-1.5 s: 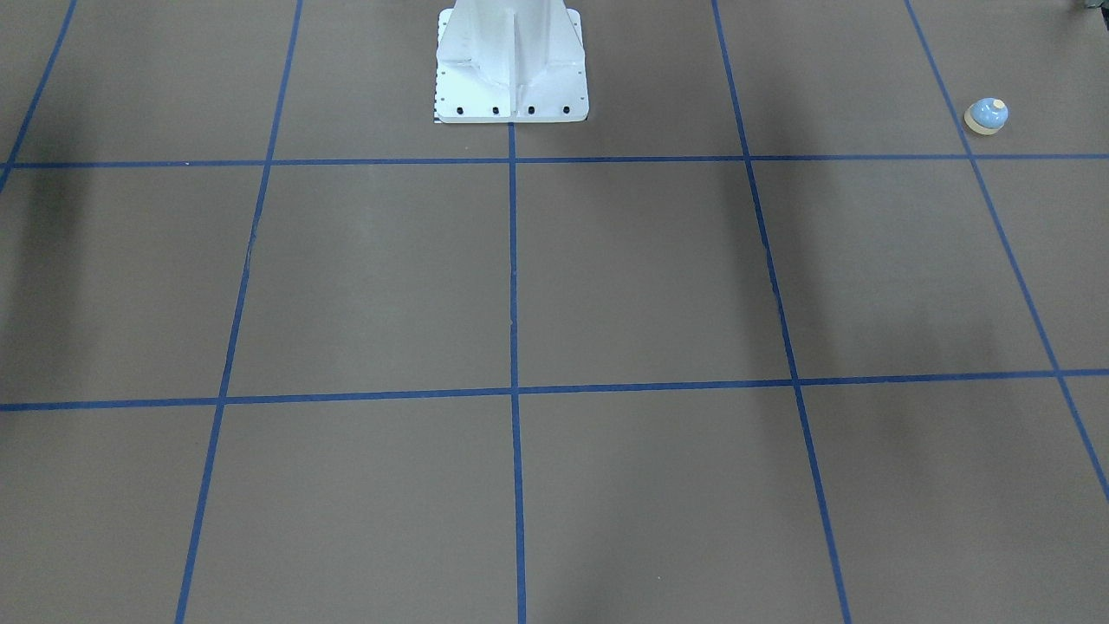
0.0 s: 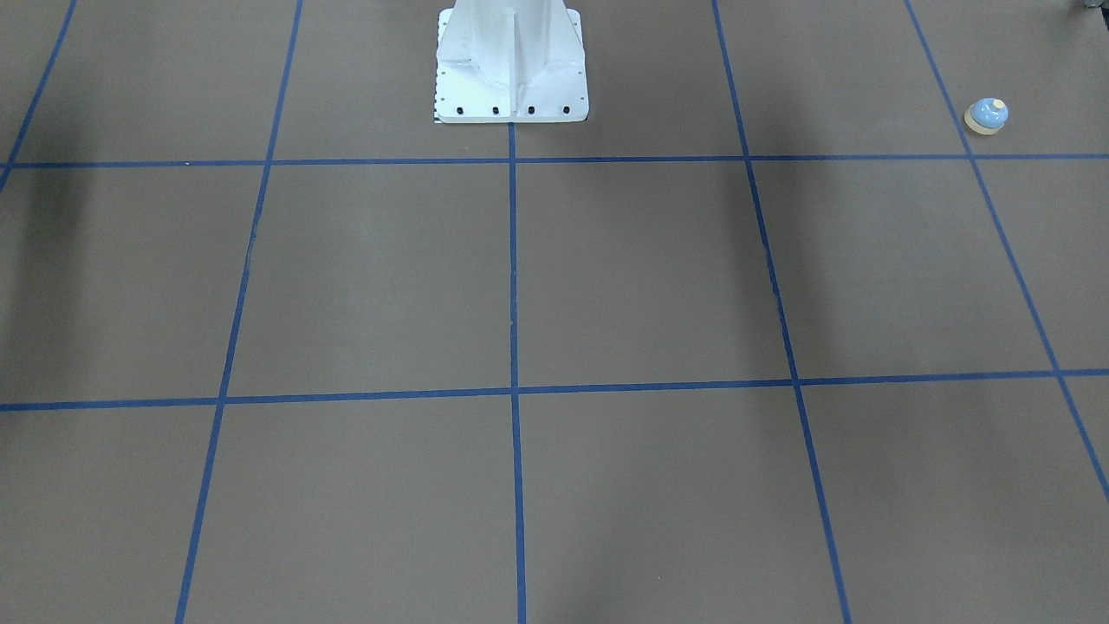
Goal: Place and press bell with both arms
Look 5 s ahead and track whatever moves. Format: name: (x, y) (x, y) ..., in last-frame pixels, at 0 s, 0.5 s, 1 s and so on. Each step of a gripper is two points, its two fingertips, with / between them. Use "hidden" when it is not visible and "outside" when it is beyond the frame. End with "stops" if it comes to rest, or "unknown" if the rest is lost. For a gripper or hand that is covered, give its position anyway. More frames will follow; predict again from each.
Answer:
robot's left gripper: outside outside outside/(1056, 200) (1043, 169)/(990, 156) (1009, 129)/(959, 119) (1013, 115)/(963, 106) (1008, 123)/(959, 114) (1003, 124)/(954, 114) (1001, 122)/(953, 111) (1000, 121)/(954, 111) (993, 114)/(959, 105)

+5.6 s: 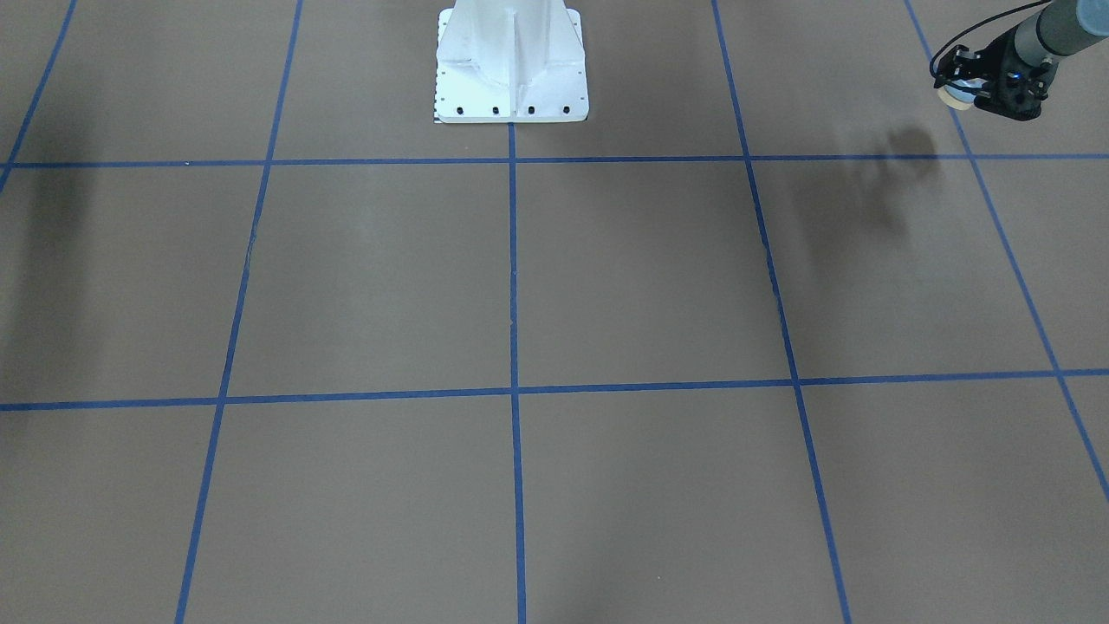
small blue bell: (958, 92) (885, 144) (812, 195) (762, 231) hidden hidden hidden (516, 359) stops
robot's left gripper: (959, 100)/(925, 90) (906, 148)/(870, 137) (832, 199)/(792, 189) (728, 260)/(683, 254) (600, 306)/(553, 306) (546, 336)/(500, 340) (533, 341)/(489, 344) (534, 348)/(473, 350) (548, 352)/(482, 355) (668, 344)/(595, 342) (894, 310)/(817, 297)
robot's right gripper: outside outside outside outside outside outside outside outside outside outside (126, 297)/(45, 323)

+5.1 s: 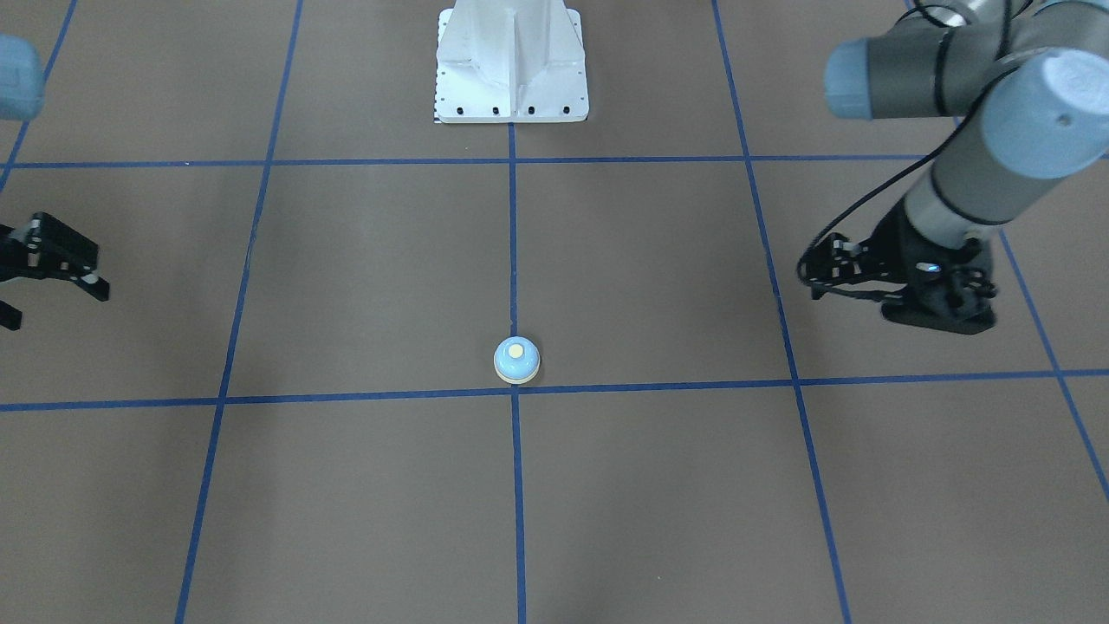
robot's left gripper: (933, 303)/(856, 288) outside/(1076, 229) outside outside outside stops
robot's right gripper: (163, 300)/(83, 325) (365, 289)/(291, 308) (497, 287)/(428, 303) (550, 324)/(497, 333) (529, 348)/(528, 348) (515, 360)/(515, 360) (517, 360)/(517, 360) (520, 360)/(520, 360) (518, 360)/(518, 360) (524, 357)/(524, 357) (520, 366)/(516, 367)

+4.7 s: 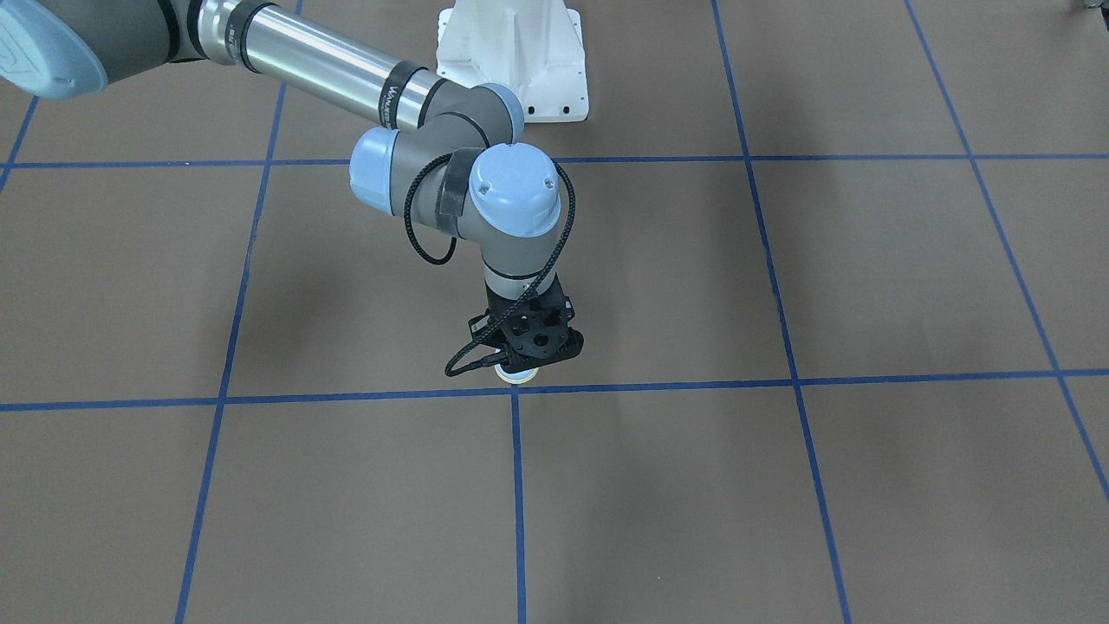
robot's right gripper: (527, 357)/(527, 357) (510, 376)/(493, 380) (392, 396)/(318, 416) (136, 403)/(47, 428) outside outside outside stops

